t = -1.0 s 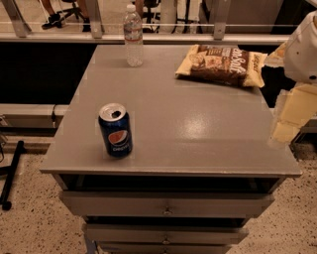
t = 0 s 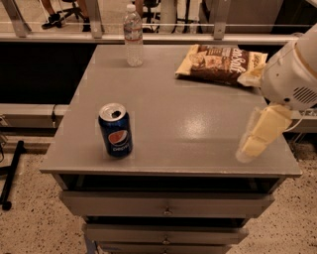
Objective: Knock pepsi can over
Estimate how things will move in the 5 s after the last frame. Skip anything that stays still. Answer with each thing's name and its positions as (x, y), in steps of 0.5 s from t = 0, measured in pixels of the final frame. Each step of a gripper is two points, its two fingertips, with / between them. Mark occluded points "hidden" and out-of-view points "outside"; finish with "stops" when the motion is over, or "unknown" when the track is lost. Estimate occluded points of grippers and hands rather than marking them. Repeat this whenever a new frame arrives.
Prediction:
blue pepsi can: (116, 130) (116, 130) (116, 130) (116, 130) (116, 130) (115, 129) (125, 116) (148, 112) (171, 108) (173, 106) (174, 105)
white robot gripper with yellow fingers: (241, 158)/(239, 80) (193, 162)/(202, 86) (157, 162)/(173, 90) (126, 165)/(148, 97) (101, 151)/(115, 112) (104, 137)/(113, 111) (115, 123)/(123, 99) (139, 120)/(143, 97) (163, 117)/(162, 95) (165, 116)/(165, 94) (167, 115)/(167, 93)

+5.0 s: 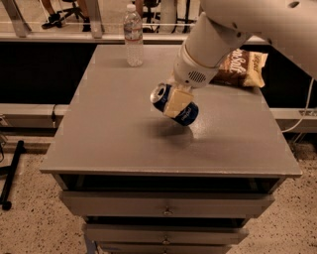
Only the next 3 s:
blue pepsi can: (174, 105) (167, 114) (161, 124) (159, 119) (158, 114) (157, 110) (157, 105)
white robot gripper with yellow fingers: (167, 115)/(167, 93) (161, 129)/(161, 104) (156, 144)/(157, 112) (157, 155)/(157, 101) (162, 154)/(163, 93) (170, 148)/(171, 87) (178, 141)/(179, 81)

